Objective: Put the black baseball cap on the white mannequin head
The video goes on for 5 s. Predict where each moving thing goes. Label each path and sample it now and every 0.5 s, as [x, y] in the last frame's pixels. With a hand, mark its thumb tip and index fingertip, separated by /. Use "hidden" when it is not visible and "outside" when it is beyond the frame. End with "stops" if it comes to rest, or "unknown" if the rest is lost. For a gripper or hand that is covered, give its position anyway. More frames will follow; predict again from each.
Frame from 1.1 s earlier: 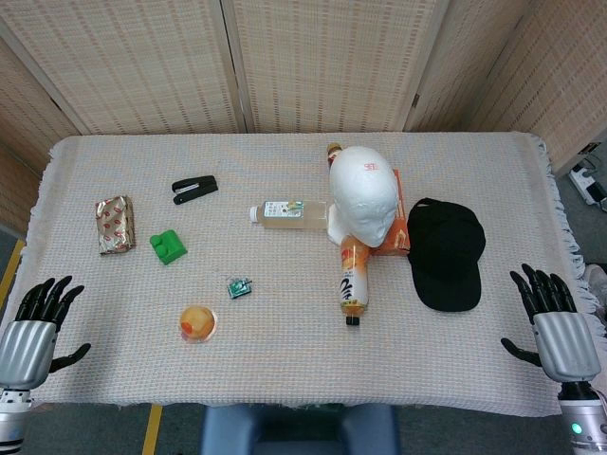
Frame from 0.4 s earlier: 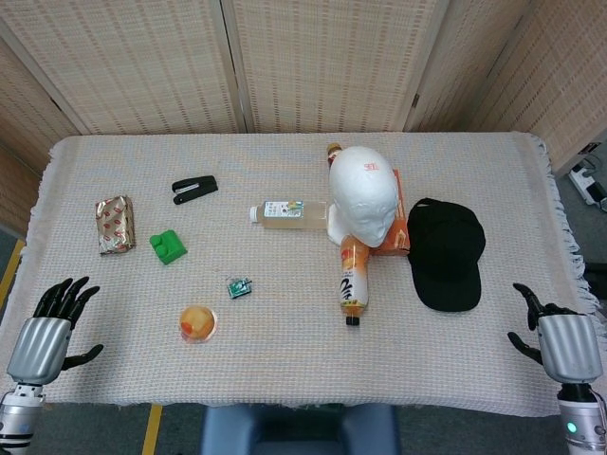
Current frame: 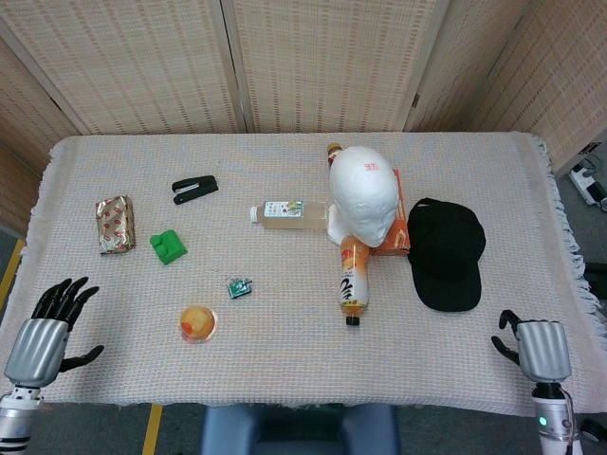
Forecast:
black baseball cap: [446, 252] [446, 252] [446, 252] [446, 252] [445, 249] [450, 236] [464, 215] [475, 202] [416, 158] [370, 158] [363, 188]
left robot hand: [103, 347]/[99, 287] [101, 346]/[94, 287] [99, 346]/[92, 286] [96, 344]/[89, 285] [93, 342]/[84, 283] [90, 341]/[80, 282] [88, 341]/[77, 282] [89, 341]/[78, 282] [89, 339]/[77, 279] [88, 337]/[76, 278] [92, 338]/[82, 280]
right robot hand: [492, 337]/[501, 328] [480, 326]/[489, 316] [466, 317]/[477, 304] [454, 312]/[465, 295] [449, 304]/[458, 284] [456, 287]/[463, 272] [476, 262]/[479, 256] [477, 230]/[480, 222] [418, 191]/[425, 177] [363, 197]/[370, 181] [368, 230]/[371, 214]

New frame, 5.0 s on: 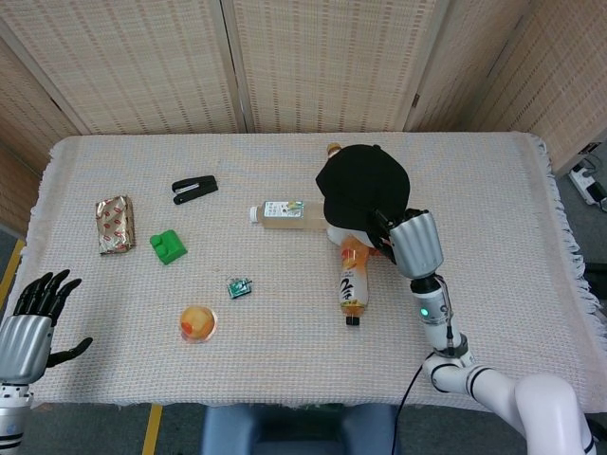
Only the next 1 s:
right robot hand: [368, 230]/[371, 214] [381, 246]/[384, 192] [475, 295]/[487, 228]

